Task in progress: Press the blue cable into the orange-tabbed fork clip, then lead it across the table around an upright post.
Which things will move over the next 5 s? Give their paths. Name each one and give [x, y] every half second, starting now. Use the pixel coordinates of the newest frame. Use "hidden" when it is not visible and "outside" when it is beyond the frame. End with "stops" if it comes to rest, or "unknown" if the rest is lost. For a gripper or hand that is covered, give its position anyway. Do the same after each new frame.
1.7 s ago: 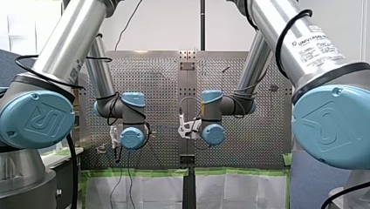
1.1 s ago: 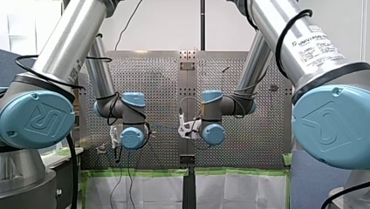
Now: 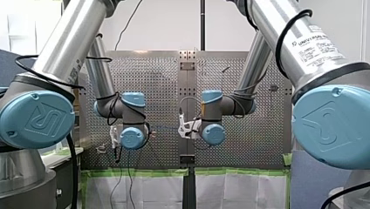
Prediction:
robot's right gripper: [198, 123] [198, 123] [198, 123] [198, 123] [198, 123] [198, 123] [197, 133] [197, 139] [197, 139] [199, 135] [199, 116]

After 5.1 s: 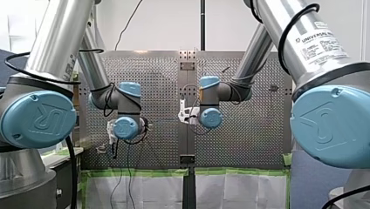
blue cable: [128, 154] [128, 152] [125, 157] [121, 162] [117, 167] [116, 170] [117, 169] [118, 168] stops
robot's left gripper: [144, 124] [142, 121] [136, 130] [131, 134] [122, 143] [125, 145] [128, 143] stops
robot's right gripper: [199, 113] [193, 108] [188, 115] [181, 122] [178, 138] [181, 154] [185, 160] [187, 150] [189, 148] [193, 148] [193, 147]

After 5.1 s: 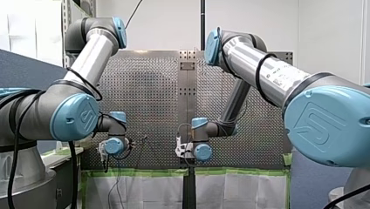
robot's right gripper: [193, 147] [194, 147] [196, 147] [195, 146] [195, 143] [199, 140] [206, 139] [207, 138] stops

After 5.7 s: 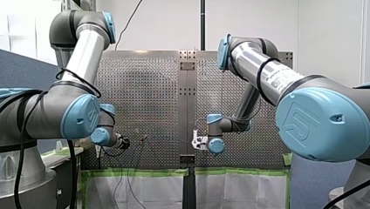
robot's left gripper: [128, 143] [129, 139] [128, 134] [133, 136] [137, 144] [139, 142] [139, 141] [147, 137] [155, 136] stops

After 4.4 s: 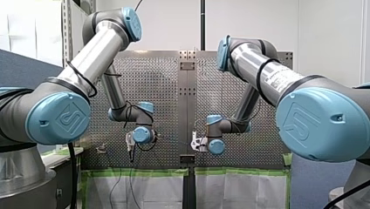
blue cable: [132, 162] [132, 162] [132, 162] [132, 162] [132, 162] [132, 161] [135, 155] [138, 149] [141, 142] [143, 135] [145, 132]
robot's left gripper: [154, 136] [154, 135] [155, 138] [157, 139] [156, 139] [154, 140] [157, 135] [163, 124] [166, 106] [166, 87] [171, 77]
robot's right gripper: [207, 142] [207, 142] [207, 142] [207, 142] [207, 142] [206, 142] [207, 134] [202, 122] [202, 104] [203, 85] [205, 64]

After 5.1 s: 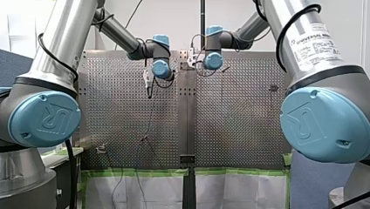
blue cable: [146, 131] [147, 128] [148, 125] [149, 123] [151, 122] [153, 120] [156, 120] [158, 121] stops
robot's left gripper: [171, 75] [174, 66] [180, 54] [189, 54] [197, 53] [202, 55] [206, 62] [209, 70] [208, 78] stops
robot's right gripper: [205, 62] [211, 56] [220, 50] [228, 50] [237, 50] [245, 51] [252, 52] [258, 58] [257, 68] [253, 81] [252, 87]

